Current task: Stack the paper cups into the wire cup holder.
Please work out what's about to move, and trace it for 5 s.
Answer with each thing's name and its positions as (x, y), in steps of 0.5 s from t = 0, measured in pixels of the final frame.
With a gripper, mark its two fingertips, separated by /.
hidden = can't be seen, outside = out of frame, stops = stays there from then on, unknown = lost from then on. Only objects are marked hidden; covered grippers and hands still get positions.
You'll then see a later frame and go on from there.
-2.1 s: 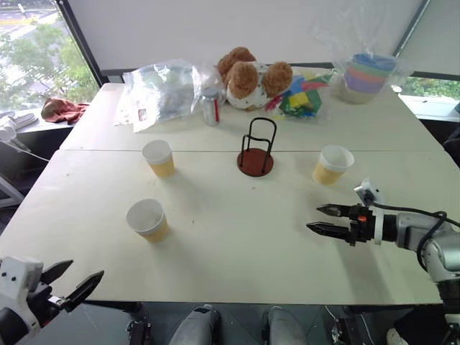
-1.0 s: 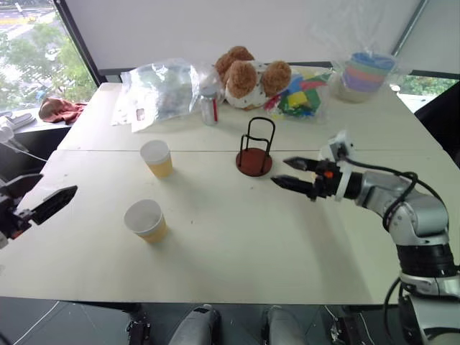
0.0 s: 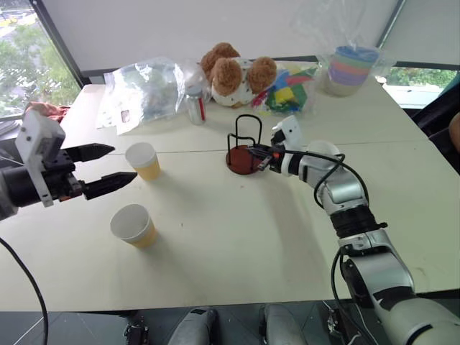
black wire cup holder with wooden base: (245, 147) (238, 187) (241, 207) stops
yellow and white paper cup: (323, 161) (323, 161) (323, 161) (323, 161) (323, 160) (322, 157) (322, 153) (272, 112) (255, 153) (241, 189) (238, 203)
left gripper: (115, 148)/(137, 174) (117, 146)/(137, 171) (158, 161)/(170, 193) (163, 158)/(174, 190) (166, 155)/(176, 188) (167, 159)/(178, 192) (168, 163)/(179, 196) (168, 165)/(178, 199) (171, 168)/(181, 201) (167, 169)/(178, 202) (136, 175)/(146, 211)
right gripper: (251, 146)/(247, 149) (249, 181)/(249, 186) (252, 201)/(252, 204) (284, 169)/(285, 189) (316, 141)/(313, 169) (321, 148)/(316, 168) (326, 155)/(319, 166) (287, 109)/(276, 132) (267, 147)/(271, 165) (252, 171)/(267, 188) (257, 151)/(271, 177)

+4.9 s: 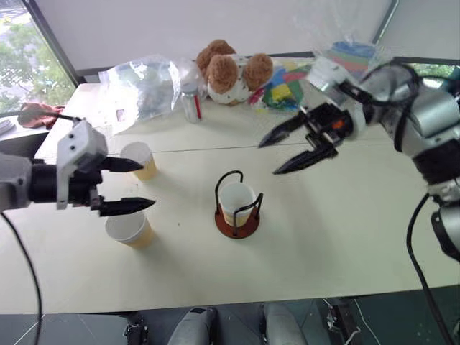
yellow and white paper cup: (134, 224) (134, 224) (134, 224) (134, 224) (154, 134) (207, 145) (241, 159) (241, 176) (241, 198) stops
left gripper: (144, 167)/(156, 201) (106, 207)/(108, 252) (132, 213)/(127, 255) (133, 231)/(135, 239) (149, 139)/(157, 151) (201, 147)/(205, 160) (234, 159)/(236, 173) (237, 170)/(233, 186) (237, 167)/(214, 193) (185, 153)/(176, 180) (133, 139)/(138, 167)
right gripper: (258, 147)/(273, 173) (255, 166)/(263, 191) (255, 170)/(259, 196) (257, 166)/(260, 191) (279, 160)/(278, 184) (289, 163)/(285, 186) (297, 163)/(290, 186) (296, 161)/(288, 183) (291, 161)/(285, 184) (275, 159)/(273, 186) (259, 157)/(262, 188)

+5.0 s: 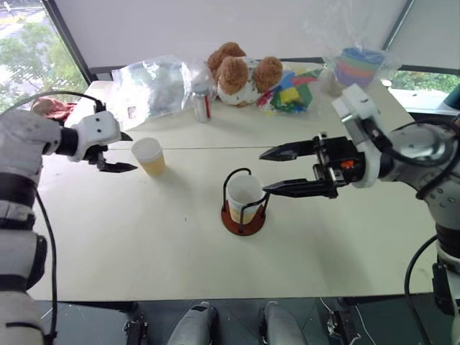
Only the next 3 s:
yellow and white paper cup: (145, 159) (146, 158) (148, 155) (197, 117) (236, 160) (242, 181) (237, 193)
left gripper: (133, 139)/(138, 167) (150, 150)/(153, 174) (152, 159)/(154, 165) (188, 116)/(196, 131) (226, 159)/(230, 173) (240, 165)/(224, 191) (211, 105)/(213, 135)
right gripper: (259, 157)/(262, 188) (270, 155)/(270, 185) (280, 155)/(277, 183) (308, 166)/(302, 188) (316, 167)/(308, 191) (312, 165)/(304, 189) (310, 153)/(298, 170)

